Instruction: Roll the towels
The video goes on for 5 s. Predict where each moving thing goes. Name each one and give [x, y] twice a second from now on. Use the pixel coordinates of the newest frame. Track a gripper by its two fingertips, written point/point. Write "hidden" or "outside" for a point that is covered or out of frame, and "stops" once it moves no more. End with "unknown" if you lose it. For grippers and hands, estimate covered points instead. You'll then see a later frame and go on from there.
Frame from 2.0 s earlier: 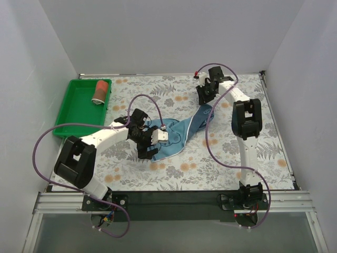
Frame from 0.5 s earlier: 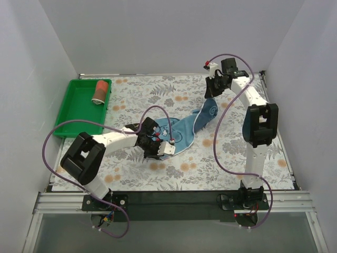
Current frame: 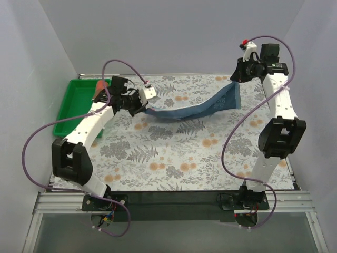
blue towel: [200, 107] [192, 121] [190, 124] [188, 127] [187, 129] [187, 129] [186, 129] [181, 132] [177, 135] stops
robot's left gripper: [146, 109]/[147, 111] [138, 115]/[139, 117] [142, 122]/[143, 123] [138, 107]/[143, 112] [146, 146]/[147, 148] [144, 150]/[145, 153] [142, 151]/[142, 153] [133, 154]/[134, 156] [129, 156]/[130, 158] stops
robot's right gripper: [230, 78]/[231, 78] [238, 94]/[239, 93] [230, 103]/[231, 103] [226, 93]/[238, 89] [230, 133]/[232, 132] [230, 142]/[232, 141] [233, 142]/[235, 141] [222, 150]/[223, 148] [222, 153]/[225, 150] [223, 153]/[225, 151] [222, 154]/[228, 150]

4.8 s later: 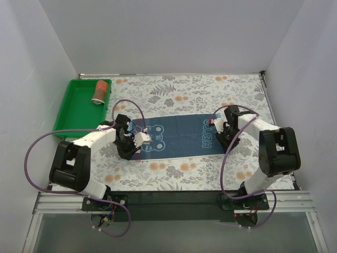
robot's left gripper: [129, 157]/[130, 160] [137, 130]/[139, 136] [130, 121]/[134, 125] [128, 122]/[133, 126] [127, 121]/[132, 126] [131, 118]/[135, 121] [132, 119]/[134, 120] [133, 111]/[134, 112] [129, 111]/[130, 112] [128, 133]/[128, 135] [128, 144]/[128, 146]
robot's right gripper: [226, 154]/[228, 152] [216, 125]/[222, 121] [221, 105]/[225, 103] [218, 115]/[224, 112] [219, 114]/[221, 114] [218, 114]/[219, 114] [218, 115]/[219, 114] [221, 115]/[222, 115] [222, 109]/[223, 108] [224, 124]/[224, 124] [225, 134]/[226, 133]

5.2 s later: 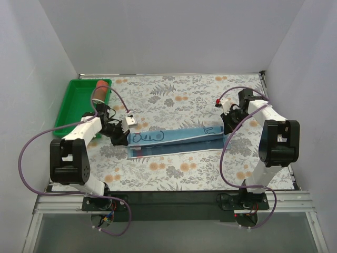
robot's left gripper: [128, 143]/[128, 145] [128, 148]/[128, 150] [128, 151]/[129, 154] [127, 141]/[129, 147] [127, 135]/[131, 141] [128, 137]/[132, 142] [130, 137]/[131, 138] [127, 129]/[130, 134] [139, 141]/[139, 142] [138, 141]/[140, 142] [136, 128]/[143, 135]
robot's right gripper: [225, 133]/[226, 133] [227, 133]/[228, 133] [226, 138]/[227, 137] [224, 136]/[228, 131] [222, 131]/[226, 127] [223, 130]/[227, 126] [225, 129]/[225, 128] [225, 126]/[229, 123] [219, 125]/[220, 124] [218, 123]/[220, 121] [229, 121]/[235, 119]

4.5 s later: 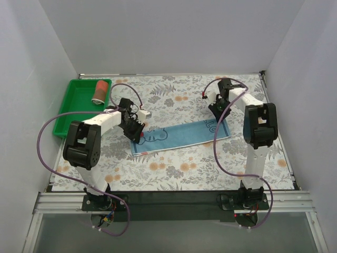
blue towel: [180, 137] [179, 136] [179, 136] [179, 136] [182, 134] [177, 135] [172, 137] [170, 137] [170, 137] [170, 137] [170, 134]
robot's left gripper: [138, 141]/[139, 142] [136, 129]/[143, 135] [136, 127]/[143, 134] [135, 126]/[142, 133] [135, 126]/[143, 133] [132, 122]/[145, 132] [130, 121]/[143, 129] [130, 121]/[143, 130] [132, 123]/[143, 131] [143, 133]/[147, 137] [145, 141]/[147, 142]
robot's right gripper: [218, 123]/[220, 122] [229, 121]/[234, 118] [223, 131]/[229, 129] [225, 130]/[225, 130] [230, 126]/[231, 125] [205, 127]/[206, 126] [185, 130]/[185, 130] [178, 133]/[178, 133] [174, 135]/[176, 134] [189, 123]/[190, 122] [196, 142]/[196, 142]

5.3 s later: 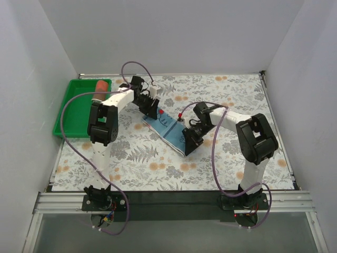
blue towel: [170, 131] [173, 130] [173, 129] [171, 127] [171, 126] [171, 126] [171, 130] [170, 136] [170, 141] [169, 139] [168, 138]
robot's left gripper: [153, 116]/[157, 119] [150, 119]/[155, 122] [154, 121]/[157, 123] [156, 111]/[162, 116] [154, 119]/[157, 135] [167, 147]/[164, 157] [167, 152]/[167, 154] [167, 159]/[166, 161] [166, 164]/[166, 166] [167, 144]/[167, 146] [168, 144]/[168, 146]
robot's right gripper: [186, 154]/[187, 153] [194, 127]/[196, 125] [191, 142]/[192, 141] [186, 153]/[189, 152] [177, 131]/[180, 130] [173, 144]/[175, 144] [173, 146]/[175, 145] [174, 149]/[176, 147] [172, 142]/[175, 140] [172, 146]/[174, 144] [168, 132]/[170, 130]

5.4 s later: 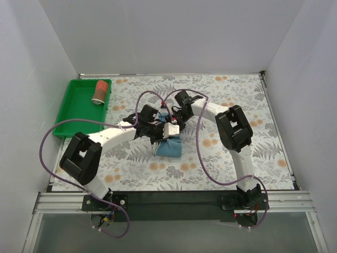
blue towel: [168, 137] [168, 135] [168, 135] [168, 135] [168, 135] [167, 136] [167, 137] [168, 141] [168, 144] stops
robot's left gripper: [167, 139]/[167, 141] [167, 136]/[167, 138] [167, 138]/[167, 139] [166, 138]/[167, 139] [164, 136]/[165, 140] [164, 138]/[163, 150] [167, 148]/[164, 158] [168, 154]/[168, 156] [168, 159]/[168, 161] [168, 162]/[168, 162] [167, 162]/[167, 162]
robot's right gripper: [169, 139]/[171, 137] [168, 139]/[171, 137] [173, 132]/[178, 129] [174, 135]/[178, 133] [175, 144]/[176, 144] [174, 144]/[176, 144] [174, 145]/[176, 144] [174, 140]/[182, 136] [198, 129]/[206, 117] [188, 155]/[189, 141] [173, 166]/[169, 150]

